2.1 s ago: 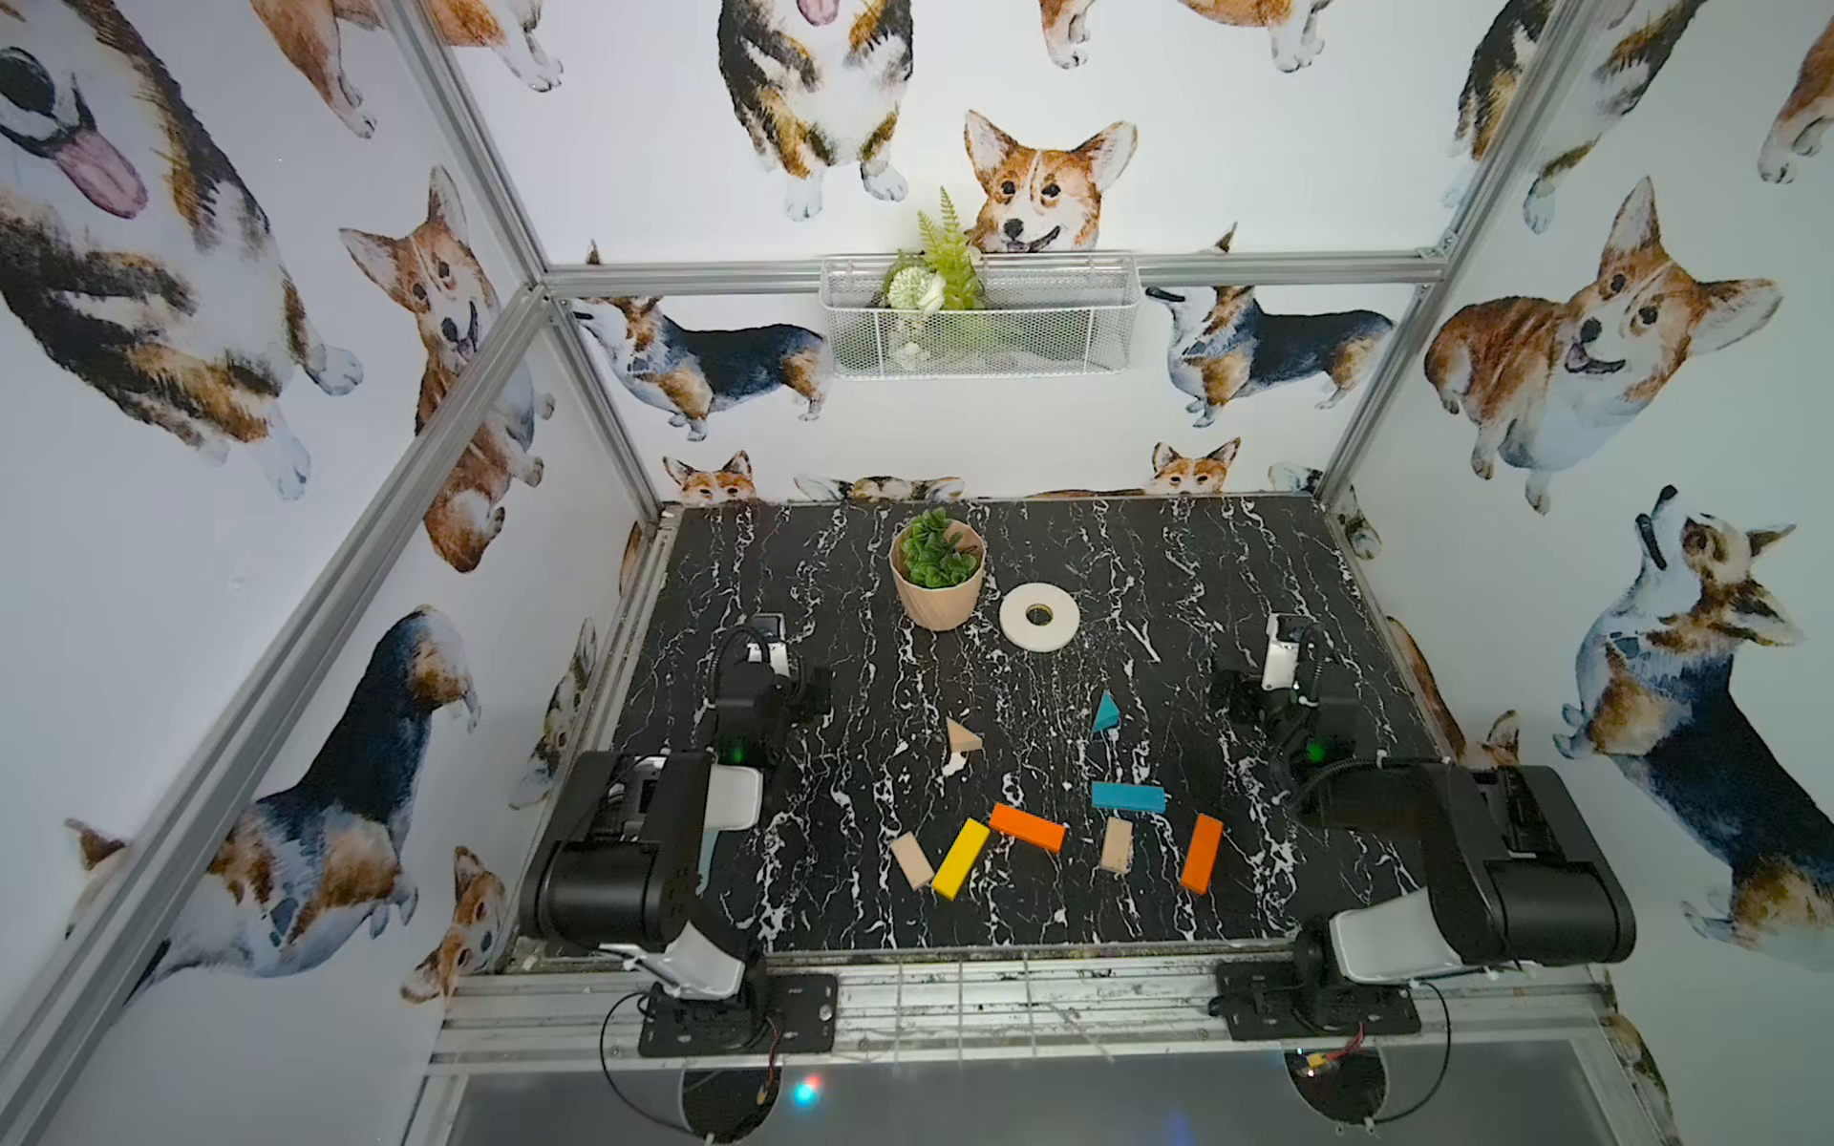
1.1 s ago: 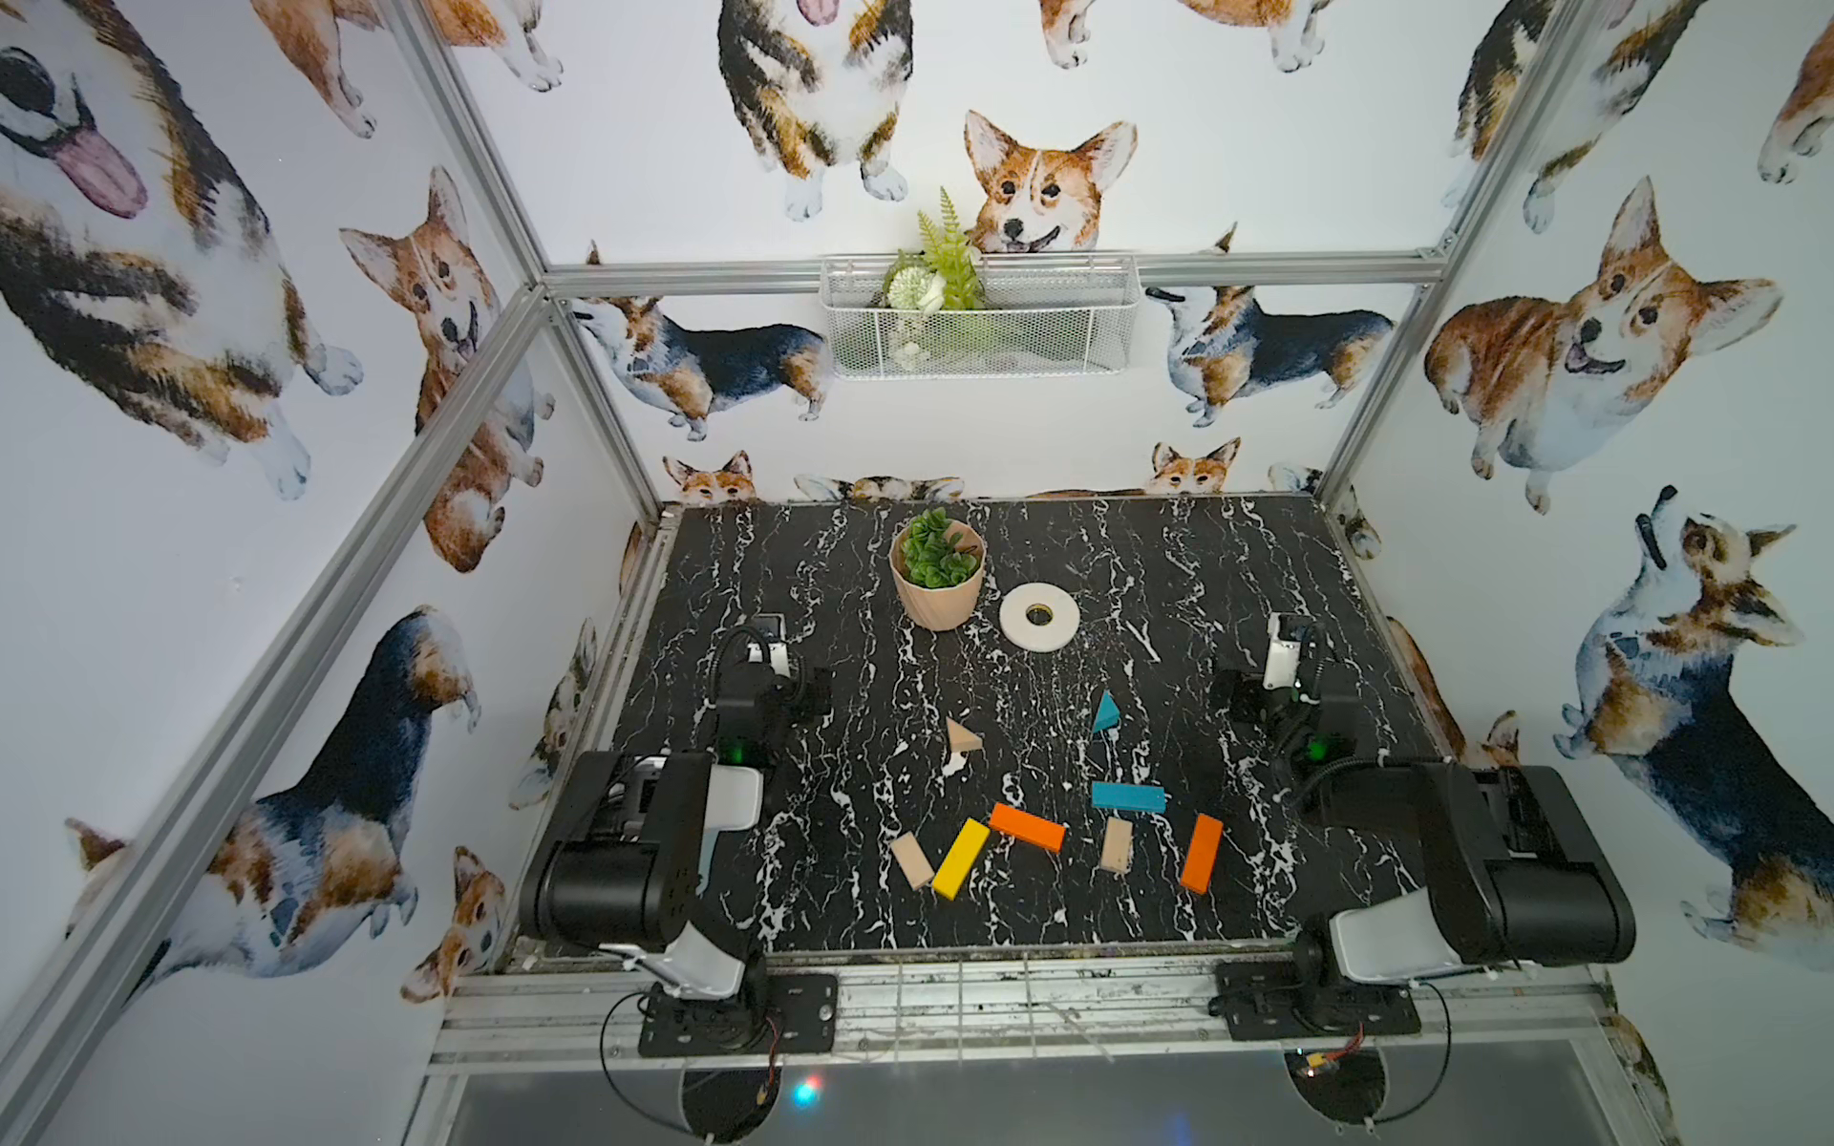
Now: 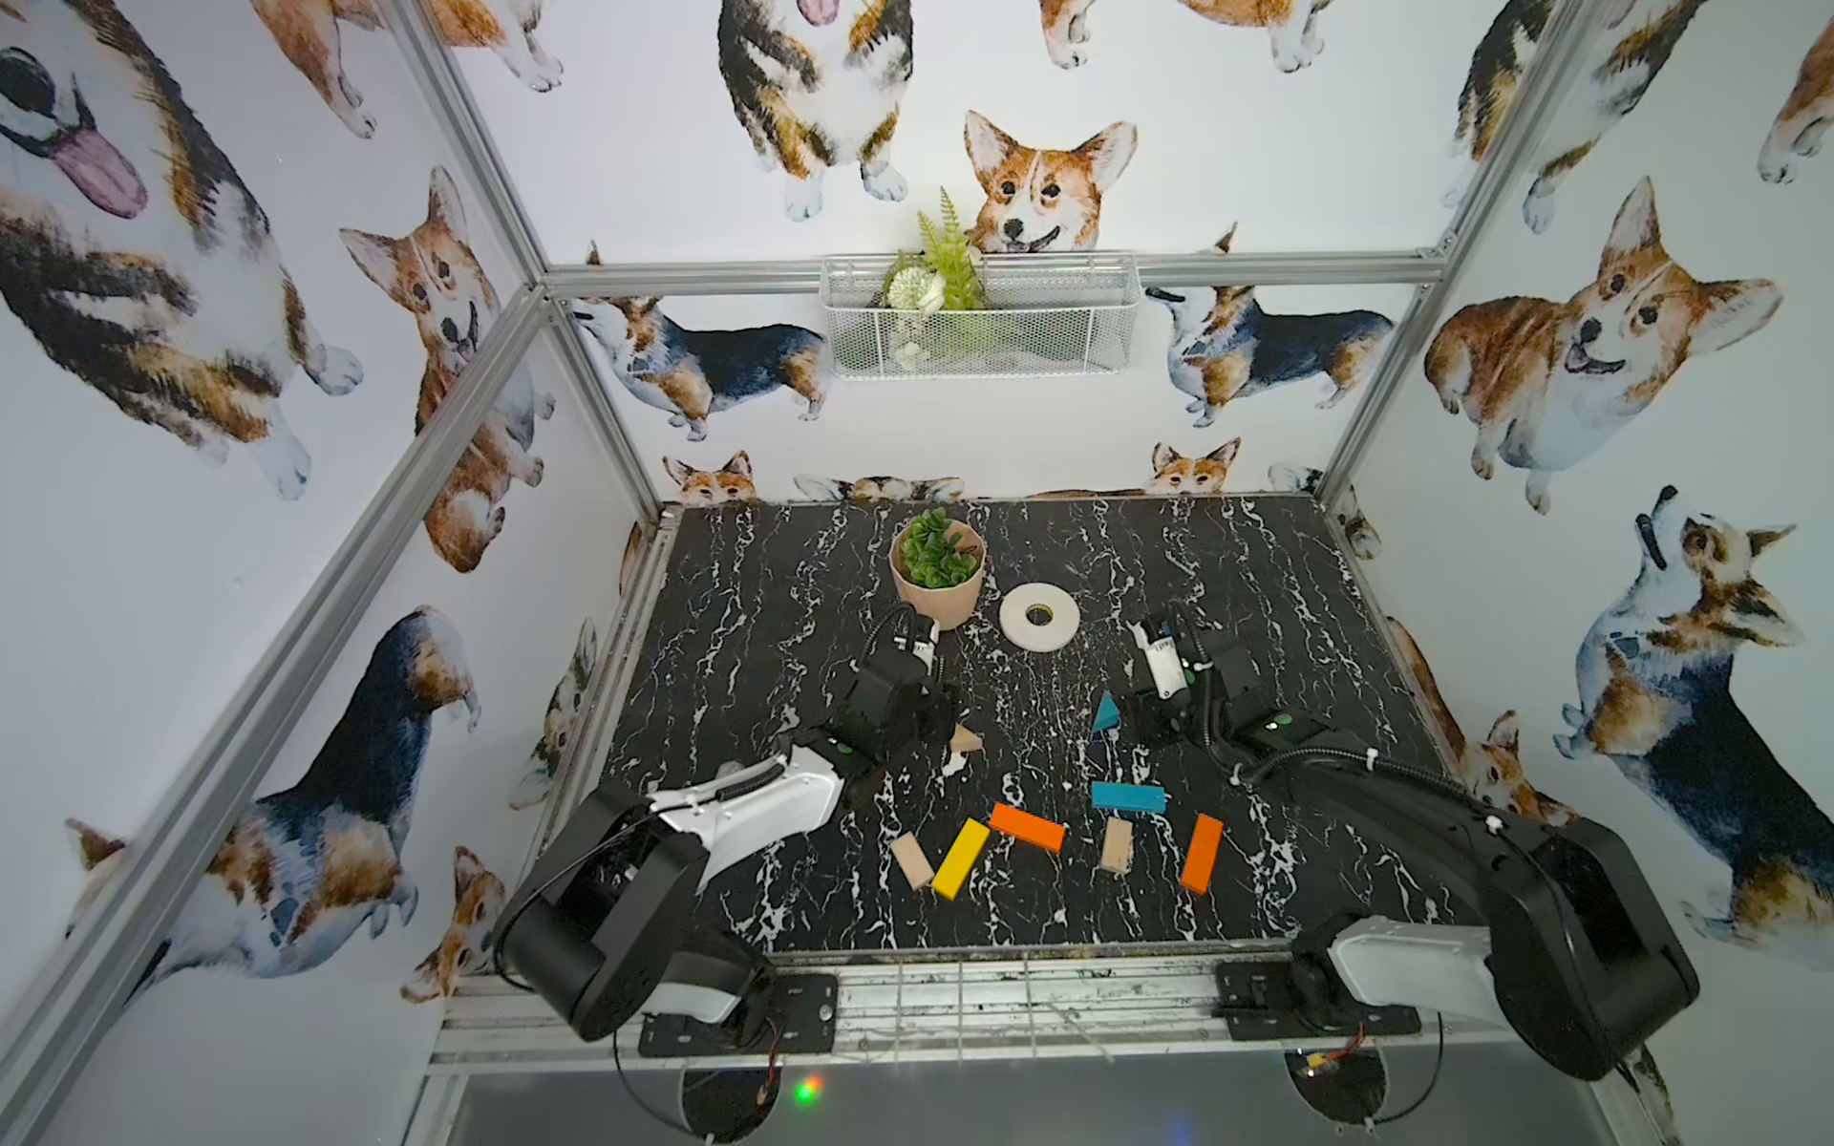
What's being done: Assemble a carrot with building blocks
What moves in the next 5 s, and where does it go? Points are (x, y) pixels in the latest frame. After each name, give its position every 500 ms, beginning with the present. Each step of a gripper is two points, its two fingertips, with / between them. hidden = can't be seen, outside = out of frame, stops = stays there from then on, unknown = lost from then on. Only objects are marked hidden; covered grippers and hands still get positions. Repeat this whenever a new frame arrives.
natural wood triangular block: (960, 739) (961, 734) (962, 730) hidden hidden hidden hidden hidden (1009, 705) stops
left gripper: (934, 688)/(960, 699) (945, 698)/(969, 712) (956, 709)/(979, 725) (947, 711)/(968, 732) (927, 707)/(941, 734) (907, 703)/(914, 736) stops
right gripper: (1123, 708)/(1146, 693) (1103, 716)/(1121, 697) (1083, 724)/(1096, 700) (1053, 731)/(1064, 705) (1012, 737)/(1022, 712) (971, 744)/(980, 718) (947, 745)/(953, 717) (980, 723)/(992, 701) (1027, 696)/(1047, 681) (1049, 719)/(1075, 705) (1029, 724)/(1044, 703)

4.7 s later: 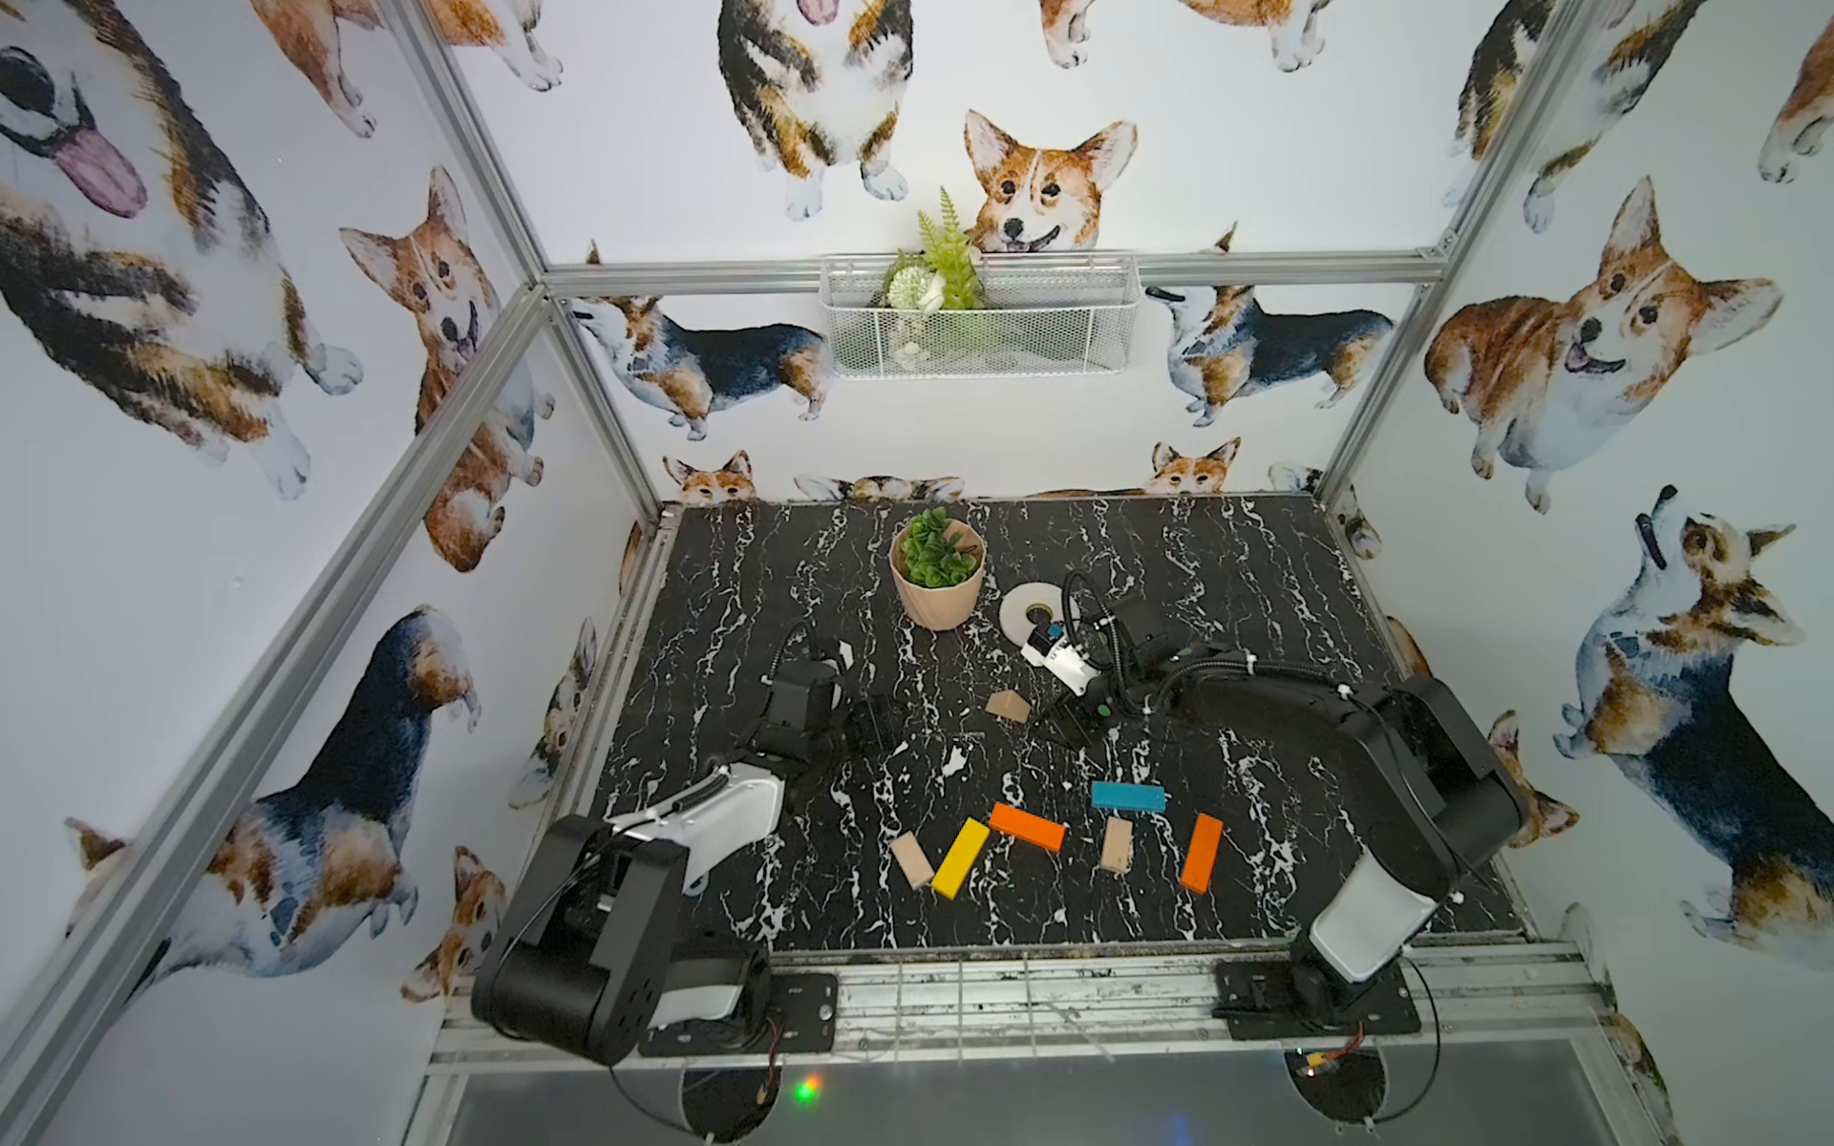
natural wood triangular block: (1009, 705) (1009, 705) (1003, 705) (980, 708) (960, 739) (960, 722) (966, 716) (966, 706) (966, 696) (966, 713) (970, 733)
left gripper: (894, 702)/(900, 736) (903, 702)/(908, 733) (906, 702)/(911, 733) (908, 705)/(914, 733) (928, 705)/(928, 725) (937, 688)/(943, 711) (931, 679)/(937, 699) (950, 689)/(954, 706) (969, 699)/(971, 713) (943, 695)/(949, 718) (938, 696)/(944, 719)
right gripper: (1043, 722)/(1063, 705) (1020, 725)/(1032, 702) (1003, 719)/(1014, 696) (980, 719)/(989, 699) (963, 748)/(966, 728) (963, 731)/(969, 713) (969, 728)/(974, 708) (969, 716)/(974, 698) (969, 705)/(974, 688) (968, 725)/(974, 705) (973, 744)/(977, 724)

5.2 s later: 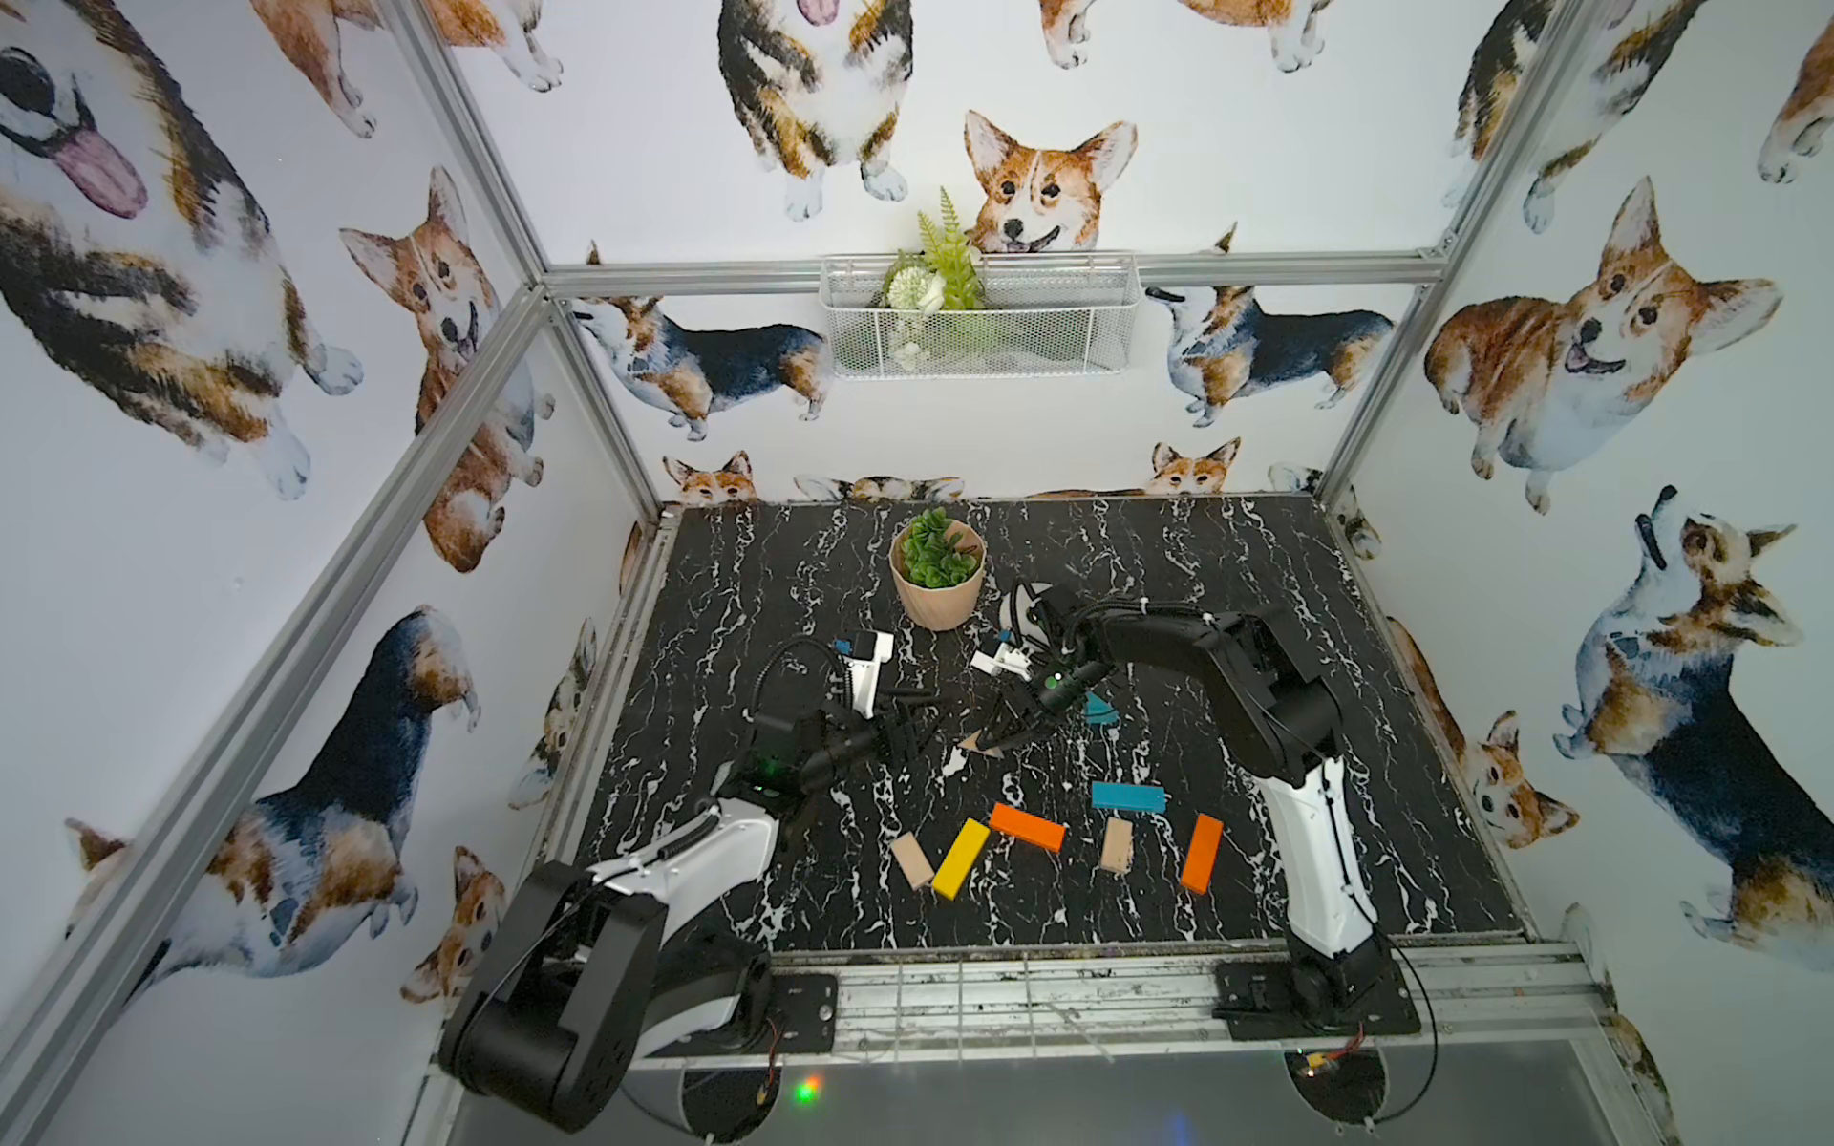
left gripper: (937, 696)/(943, 719) (947, 713)/(949, 739) (970, 751)/(963, 783) (992, 766)/(981, 796) (1007, 771)/(999, 796) (1012, 773)/(1003, 794) (1012, 772)/(1003, 794) (1012, 776)/(1003, 794) (1000, 774)/(991, 794) stops

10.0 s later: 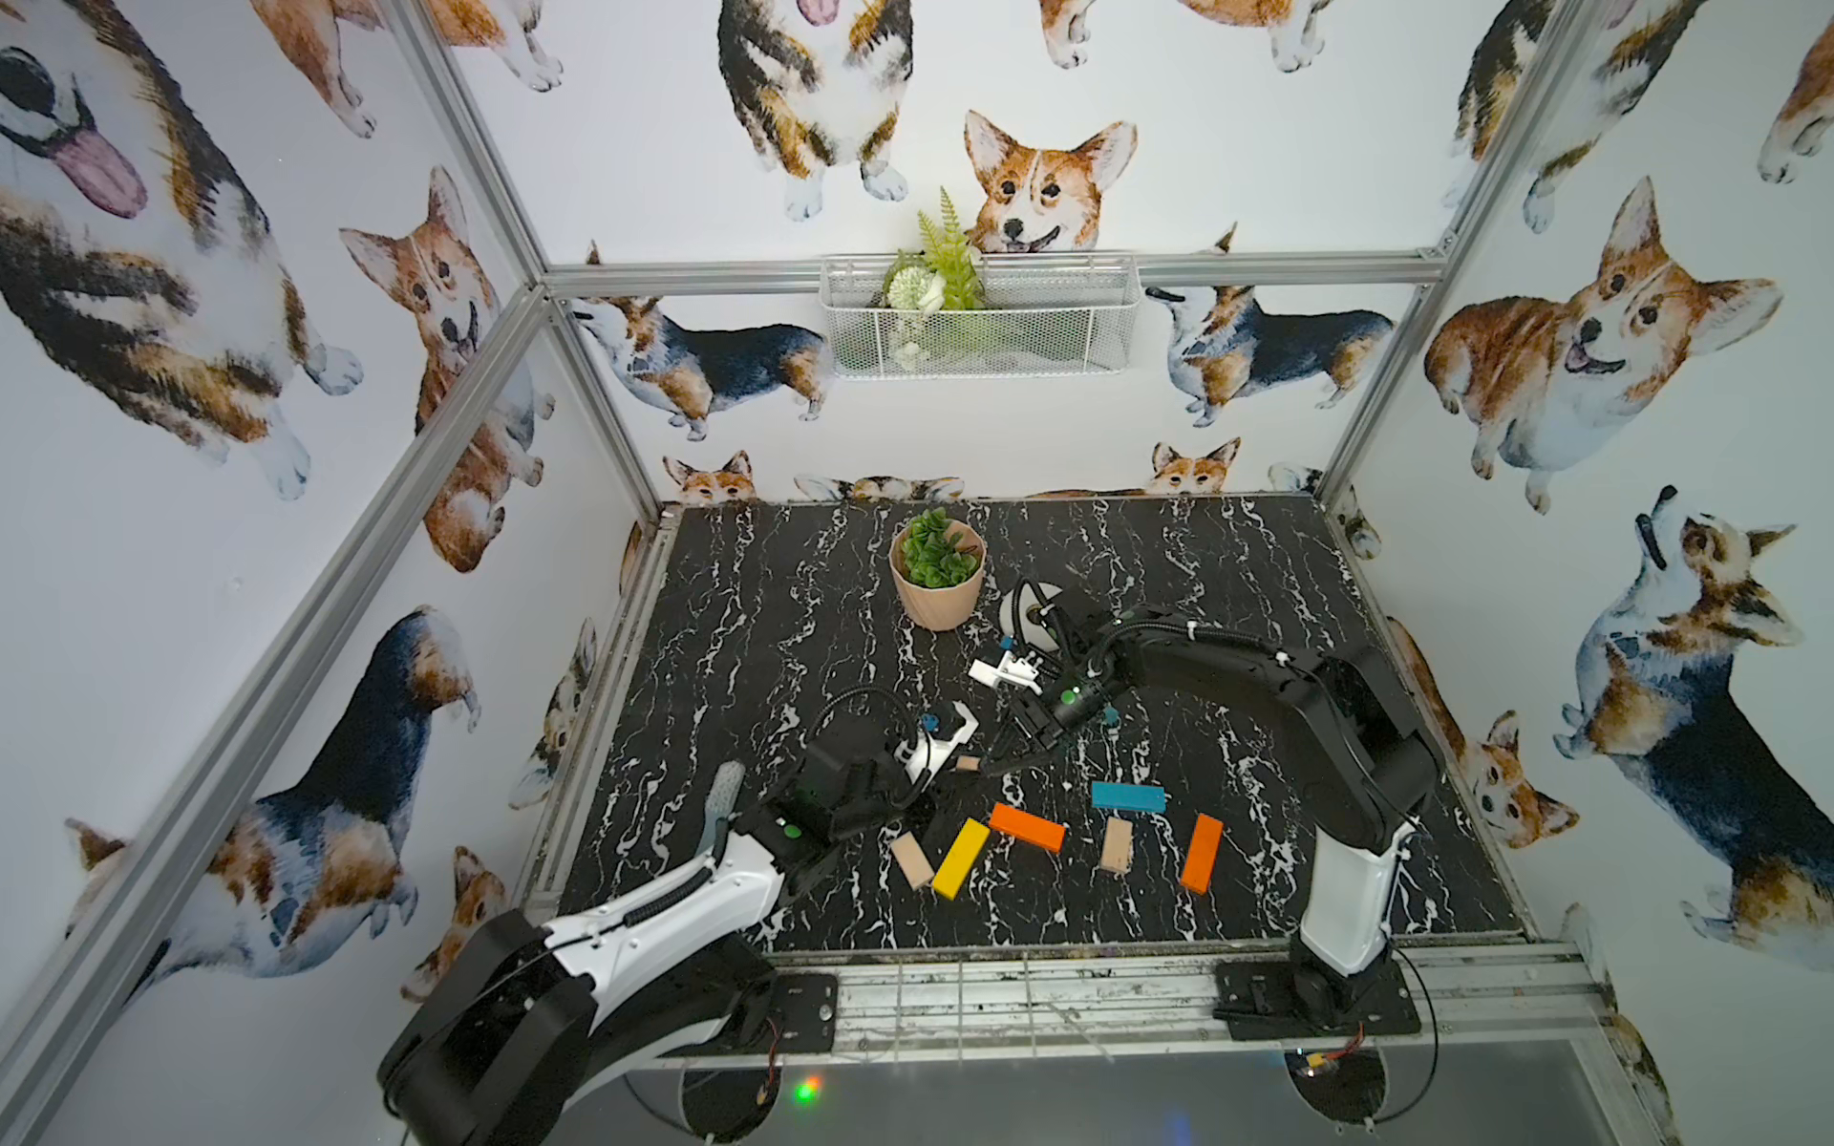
natural wood triangular block: (963, 765) (963, 759) (977, 751) (974, 728) stops
left gripper: (974, 759)/(980, 776) (974, 753)/(980, 771) (983, 742)/(989, 759) (974, 719)/(983, 736) (972, 715)/(986, 733) (962, 706)/(982, 723) (944, 687)/(971, 697) (889, 692)/(918, 703) (886, 717)/(917, 731) (899, 721)/(928, 735) (903, 719)/(931, 733)
right gripper: (994, 774)/(983, 745) (1000, 771)/(986, 739) (1055, 725)/(1040, 693) (1069, 733)/(1055, 705) (1073, 733)/(1059, 705) (1080, 733)/(1066, 704) (1094, 733)/(1082, 702) (1146, 729)/(1139, 700) (1130, 732)/(1124, 703) (1097, 726)/(1090, 697) (1082, 724)/(1075, 697)

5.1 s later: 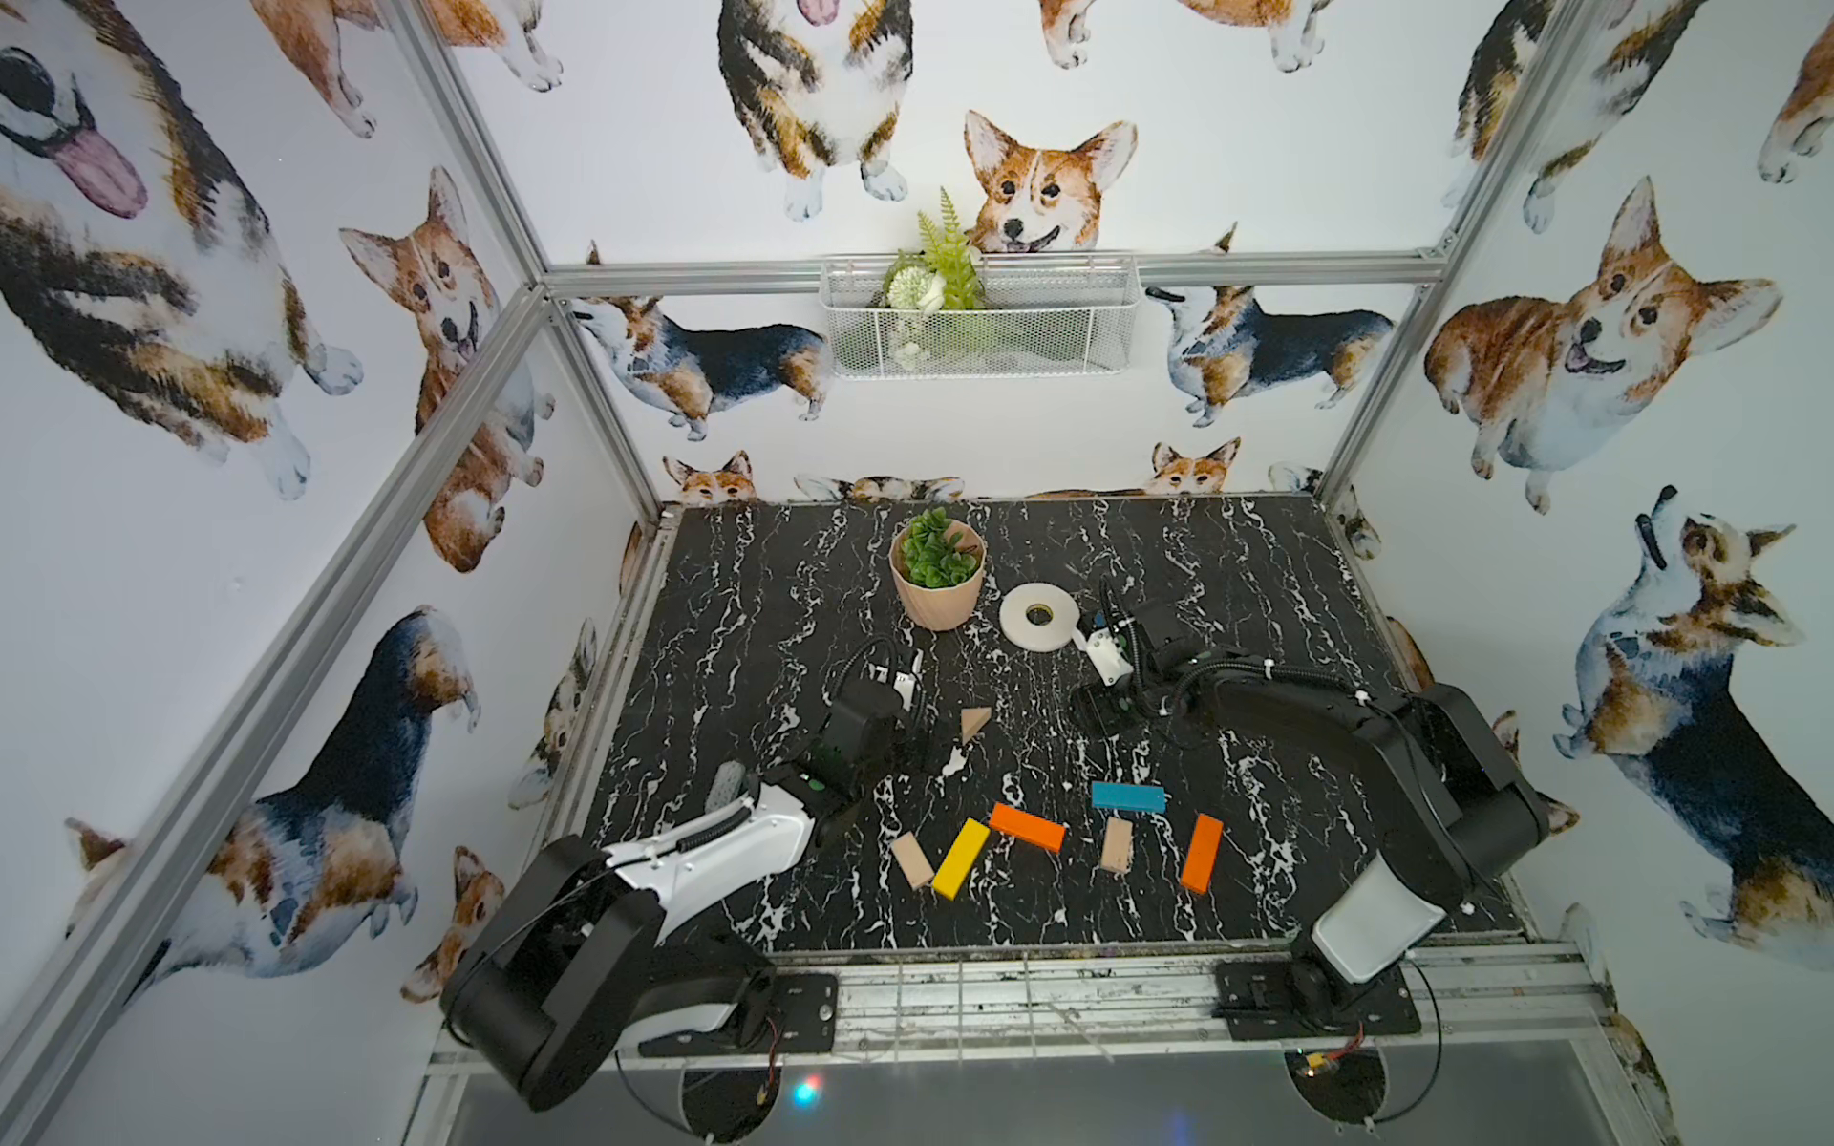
left gripper: (903, 719)/(931, 733) (907, 719)/(936, 733) (908, 719)/(937, 733) (905, 714)/(933, 728) (905, 707)/(934, 718) (919, 705)/(947, 717) (928, 706)/(953, 721) (946, 709)/(966, 729) (958, 711)/(975, 732) (951, 708)/(971, 726) (934, 702)/(960, 716)
right gripper: (1080, 725)/(1075, 699) (1058, 732)/(1055, 709) (1039, 739)/(1037, 716) (1029, 752)/(1024, 729) (1044, 764)/(1035, 740) (1066, 768)/(1056, 742) (1052, 767)/(1045, 742) (1060, 766)/(1051, 742) (1058, 766)/(1047, 742) (1038, 766)/(1030, 740) (1035, 762)/(1026, 736)

